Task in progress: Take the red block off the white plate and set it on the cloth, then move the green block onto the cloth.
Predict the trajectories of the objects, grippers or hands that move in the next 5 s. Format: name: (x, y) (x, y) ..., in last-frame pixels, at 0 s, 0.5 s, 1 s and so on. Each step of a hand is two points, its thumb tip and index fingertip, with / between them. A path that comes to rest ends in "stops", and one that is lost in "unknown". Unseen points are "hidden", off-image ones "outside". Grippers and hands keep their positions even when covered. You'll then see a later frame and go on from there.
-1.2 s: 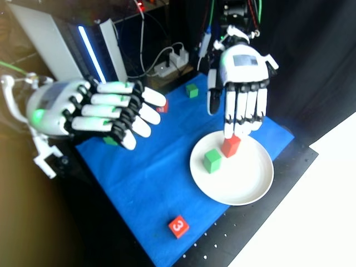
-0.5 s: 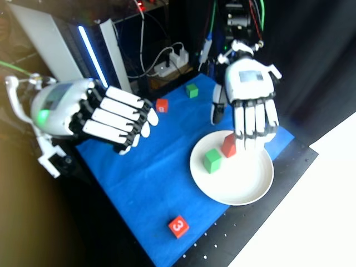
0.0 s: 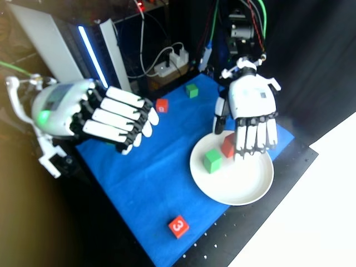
red rectangular block: (230, 145) (229, 144) (230, 136) (225, 115) (207, 90) (194, 85) (189, 88) (187, 102) (186, 119) stops
left robot hand: (130, 108)/(156, 122) (130, 109)/(155, 123) (130, 109)/(154, 124) (130, 109)/(154, 125) (129, 110)/(154, 126) (128, 111)/(153, 127) (129, 111)/(154, 127) (129, 111)/(155, 127) (135, 113)/(160, 128) (162, 124)/(188, 133) (187, 133)/(213, 138)
right robot hand: (217, 132)/(238, 160) (221, 140)/(234, 162) (223, 135)/(237, 150) (220, 115)/(232, 129) (204, 90)/(209, 103) (190, 85)/(194, 96) (186, 87)/(189, 98) (179, 88)/(187, 104) (176, 88)/(192, 108) (197, 86)/(223, 100) (212, 85)/(243, 96)

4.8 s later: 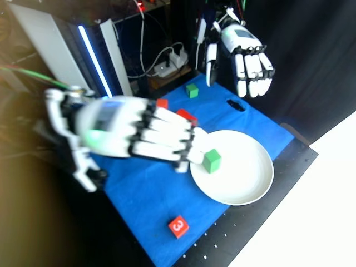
green block: (212, 161) (212, 161) (212, 161) (212, 161) hidden hidden hidden (168, 125) (147, 126) (139, 128) (145, 134)
left robot hand: (179, 131)/(205, 137) (200, 137)/(226, 140) (213, 144)/(238, 147) (212, 151)/(232, 155) (208, 151)/(223, 156) (205, 147)/(222, 152) (186, 124)/(206, 128) (159, 116)/(178, 119) (140, 118)/(156, 122) (132, 120)/(146, 125) (135, 113)/(162, 118)
right robot hand: (210, 85)/(241, 95) (214, 86)/(245, 97) (217, 84)/(247, 95) (218, 81)/(246, 91) (219, 81)/(246, 91) (222, 83)/(246, 92) (222, 78)/(248, 88) (223, 76)/(250, 85) (226, 74)/(252, 82) stops

